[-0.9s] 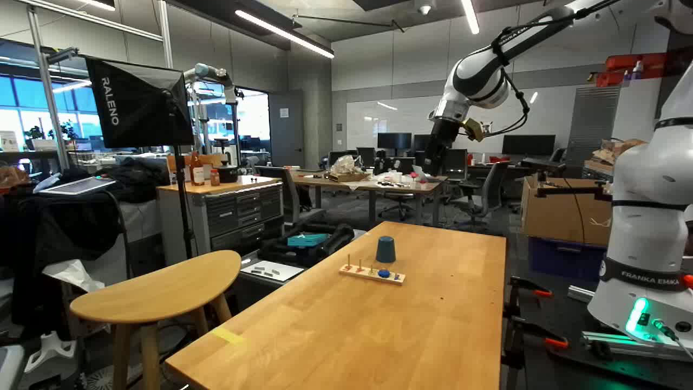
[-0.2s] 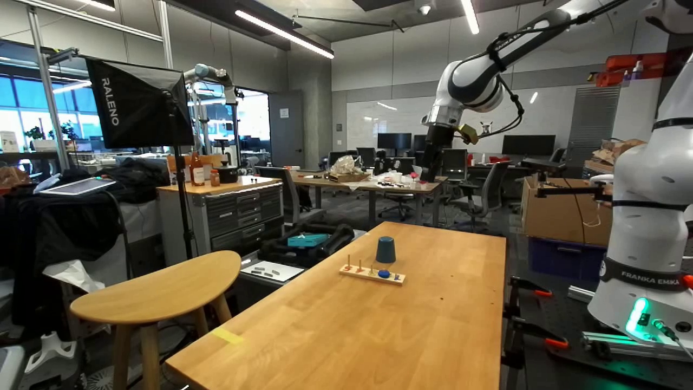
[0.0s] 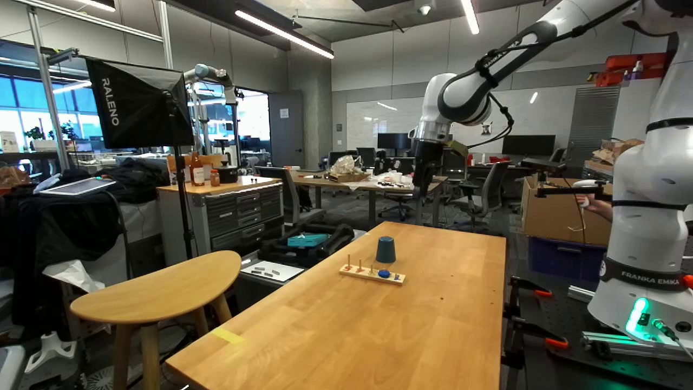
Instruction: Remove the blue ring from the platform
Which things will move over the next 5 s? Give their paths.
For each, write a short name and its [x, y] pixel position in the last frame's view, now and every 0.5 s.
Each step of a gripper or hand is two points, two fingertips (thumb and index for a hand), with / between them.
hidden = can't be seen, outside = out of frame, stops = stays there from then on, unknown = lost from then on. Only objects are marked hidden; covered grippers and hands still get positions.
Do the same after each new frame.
human hand: [584, 199]/[578, 203] [562, 202]/[555, 206] [561, 209]/[553, 215] [560, 213]/[553, 218] [560, 216]/[552, 221] [562, 213]/[554, 218] [568, 213]/[560, 218] [578, 218]/[569, 224] [579, 220]/[571, 225] [573, 212]/[564, 217] [568, 210]/[558, 216]
gripper: [422, 196]/[416, 199] [403, 232]/[394, 242] [392, 247]/[383, 258] [392, 258]/[382, 269] [393, 267]/[386, 276] [388, 272]/[386, 274] [386, 274]/[385, 275] [388, 275]/[387, 276] [396, 276]/[395, 277] [403, 274]/[397, 283] [401, 271]/[393, 284]

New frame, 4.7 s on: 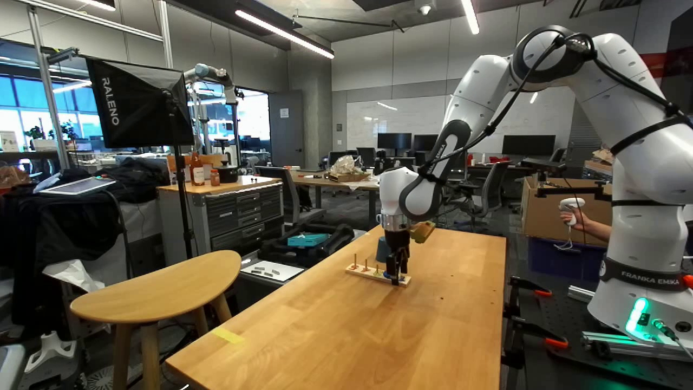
blue ring: [390, 274] [390, 274] [390, 274] [390, 274] [390, 274] [389, 274] [387, 275] [384, 269] [379, 249] [392, 251] [396, 261]
human hand: [570, 208]/[560, 215] [566, 211]/[557, 218] [562, 215]/[553, 221] [564, 212]/[555, 218] [566, 208]/[557, 214] [566, 207]/[558, 213] [570, 202]/[562, 207] [574, 203]/[566, 209] [579, 219]/[571, 224] [578, 225]/[570, 230] [580, 204]/[572, 211]
gripper: [404, 273]/[396, 284] [398, 269]/[389, 281] [394, 265]/[384, 277] [395, 272]/[388, 281] [394, 269]/[385, 281] [391, 271]/[384, 280] [389, 273]/[384, 278] [385, 269]/[380, 274] [381, 249]/[376, 254] [396, 249]/[391, 254] [401, 256]/[394, 262]

